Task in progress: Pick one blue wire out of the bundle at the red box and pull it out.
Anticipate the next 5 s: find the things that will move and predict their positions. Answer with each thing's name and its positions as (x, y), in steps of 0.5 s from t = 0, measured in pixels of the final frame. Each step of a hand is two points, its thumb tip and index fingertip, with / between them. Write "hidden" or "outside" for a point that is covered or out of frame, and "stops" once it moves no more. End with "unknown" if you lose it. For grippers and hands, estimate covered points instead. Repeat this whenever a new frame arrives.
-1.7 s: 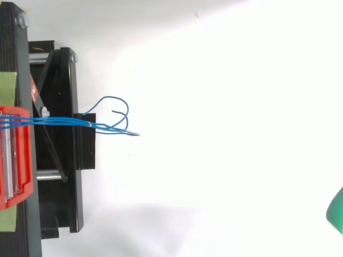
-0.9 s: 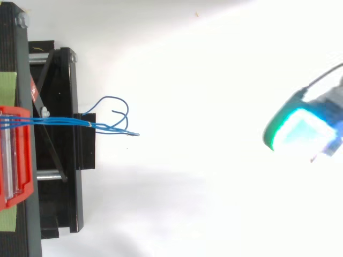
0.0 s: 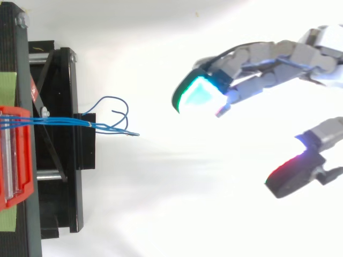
blue wire bundle: (75, 122) (75, 122) (75, 122) (75, 122) (75, 124) (74, 129) (74, 135) (72, 139) (74, 134) (75, 132) (78, 125)
five-fingered robot hand: (266, 179)/(187, 116) (205, 166)/(148, 113) (144, 153)/(108, 109) (109, 156)/(81, 115) (95, 167)/(67, 127) (93, 167)/(71, 135) (92, 167)/(76, 143) (90, 164)/(76, 149) (93, 167)/(78, 151) (90, 164)/(76, 149) (90, 153)/(79, 140)

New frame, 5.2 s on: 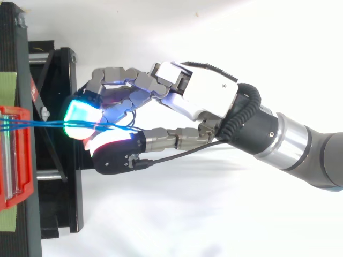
blue wire bundle: (78, 124) (78, 124) (77, 122) (75, 126) (74, 131) (73, 135) (72, 142) (71, 146) (72, 143) (75, 137) (75, 135)
five-fingered robot hand: (90, 152)/(78, 139) (90, 150)/(79, 137) (89, 140)/(79, 132) (86, 134)/(75, 131) (86, 143)/(73, 135) (87, 152)/(74, 142) (87, 158)/(74, 151) (86, 162)/(74, 157) (88, 165)/(76, 158) (91, 166)/(78, 157) (91, 159)/(78, 151)

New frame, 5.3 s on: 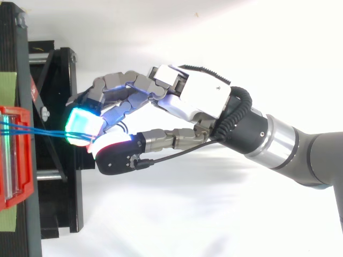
blue wire bundle: (74, 135) (74, 135) (75, 136) (76, 137) (77, 142) (77, 148) (80, 159) (82, 153) (82, 151) stops
five-fingered robot hand: (92, 153)/(79, 145) (92, 153)/(79, 145) (91, 150)/(78, 147) (88, 146)/(76, 148) (87, 152)/(76, 154) (88, 159)/(76, 161) (88, 172)/(74, 175) (86, 165)/(72, 170) (86, 162)/(74, 167) stops

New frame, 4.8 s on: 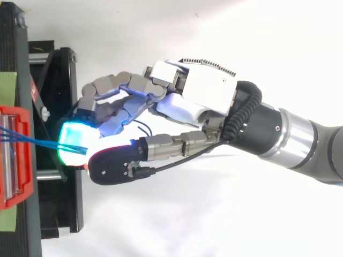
blue wire bundle: (81, 149) (81, 151) (80, 154) (80, 156) (81, 155) (81, 154) (83, 152) (83, 148) (86, 150) stops
five-fingered robot hand: (86, 161)/(74, 165) (87, 165)/(75, 166) (89, 175)/(76, 167) (92, 182)/(78, 168) (91, 180)/(80, 167) (90, 177)/(83, 167) (90, 173)/(80, 164) (89, 168)/(81, 158) (89, 169)/(81, 162) stops

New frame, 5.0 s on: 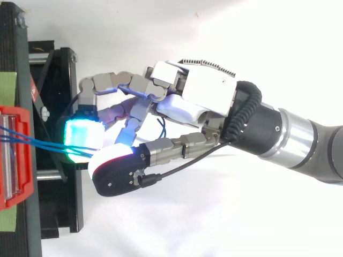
five-fingered robot hand: (89, 169)/(83, 162) (89, 172)/(82, 166) (88, 165)/(80, 163) (86, 164)/(80, 164) (87, 167)/(80, 166) (87, 170)/(81, 166) (86, 167)/(80, 163) (87, 166)/(79, 165) (87, 168)/(79, 169) stops

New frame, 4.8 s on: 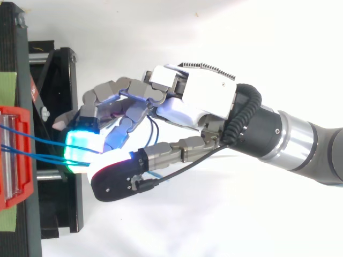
five-fingered robot hand: (88, 176)/(81, 172) (87, 162)/(77, 167) (88, 171)/(79, 172) (89, 177)/(78, 172) (93, 188)/(78, 172) (95, 191)/(81, 173) (97, 188)/(84, 173) (98, 164)/(85, 173) (93, 161)/(86, 171) (90, 159)/(90, 169) (87, 158)/(92, 167)

